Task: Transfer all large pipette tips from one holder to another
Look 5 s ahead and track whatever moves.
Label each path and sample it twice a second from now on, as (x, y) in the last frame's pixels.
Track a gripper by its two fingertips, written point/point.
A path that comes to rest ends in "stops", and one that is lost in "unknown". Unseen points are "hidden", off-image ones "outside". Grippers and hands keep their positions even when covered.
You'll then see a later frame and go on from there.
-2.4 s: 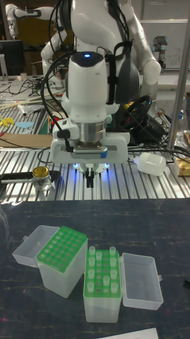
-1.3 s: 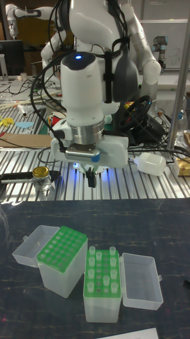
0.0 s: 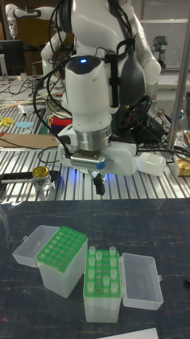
robot gripper: (99, 194)/(102, 195) (98, 194)/(102, 195) (98, 194)/(102, 195) (100, 195)/(103, 197) (102, 199)/(105, 200) (108, 210)/(112, 211) (111, 220)/(115, 222) (113, 231)/(117, 232) (115, 240)/(118, 241) (115, 247)/(119, 248) (113, 248)/(117, 249)

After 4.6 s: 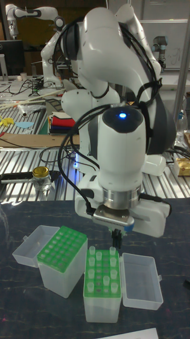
robot gripper: (115, 247)/(119, 248) (113, 248)/(117, 250) (111, 249)/(115, 251) (109, 249)/(117, 251) (107, 248)/(119, 251) (104, 247)/(123, 254) (101, 246)/(127, 256) (97, 245)/(131, 258) (98, 245)/(131, 259) (99, 246)/(132, 260) (99, 247)/(132, 262)

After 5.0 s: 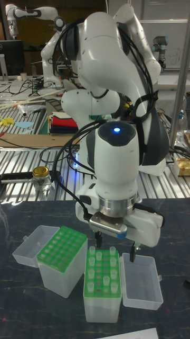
large translucent pipette tip: (112, 262) (112, 262) (112, 262) (112, 262) (113, 262) (113, 261) (113, 259) (113, 256) (113, 247) (113, 239) (112, 233)
robot gripper: (99, 247)/(132, 262) (99, 247)/(132, 262) (99, 247)/(131, 262) (99, 248)/(131, 263) (106, 251)/(123, 259) (111, 252)/(118, 255) (111, 250)/(118, 253) (111, 247)/(118, 250) (110, 237)/(117, 240) (109, 227)/(117, 230) (109, 221)/(116, 223)

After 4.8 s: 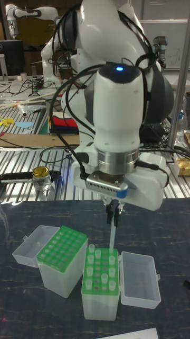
large translucent pipette tip: (113, 235) (111, 229) (110, 223) (108, 217) (103, 216) (97, 214) (90, 212) (85, 213) (85, 213) stops
robot gripper: (109, 223)/(116, 226) (108, 217)/(115, 219) (107, 210)/(114, 212) (105, 203)/(113, 206) (100, 202)/(108, 204) (94, 200)/(101, 202) (87, 199)/(95, 200) (82, 200)/(90, 201) (81, 200)/(89, 201) (80, 199)/(88, 201) (79, 199)/(87, 201)

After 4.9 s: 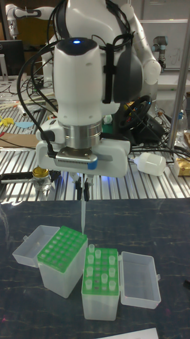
large translucent pipette tip: (83, 212) (83, 213) (82, 217) (83, 223) (83, 224) (83, 226) (83, 233) (83, 245) stops
robot gripper: (79, 199)/(87, 200) (79, 200)/(86, 201) (79, 204)/(87, 205) (80, 210)/(87, 211) (79, 212)/(87, 213) (79, 214)/(87, 215) (77, 215)/(89, 217) (71, 214)/(96, 218) (68, 213)/(101, 219) (74, 210)/(107, 220) (81, 208)/(112, 221)

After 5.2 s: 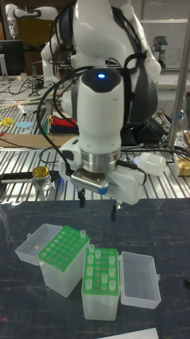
robot gripper: (82, 207)/(113, 221) (92, 211)/(121, 228) (97, 215)/(125, 236) (102, 223)/(128, 246) (104, 229)/(129, 254) (105, 235)/(130, 260) (106, 242)/(132, 268) (107, 250)/(134, 276) (107, 251)/(133, 277) (105, 251)/(130, 276) (103, 250)/(128, 275)

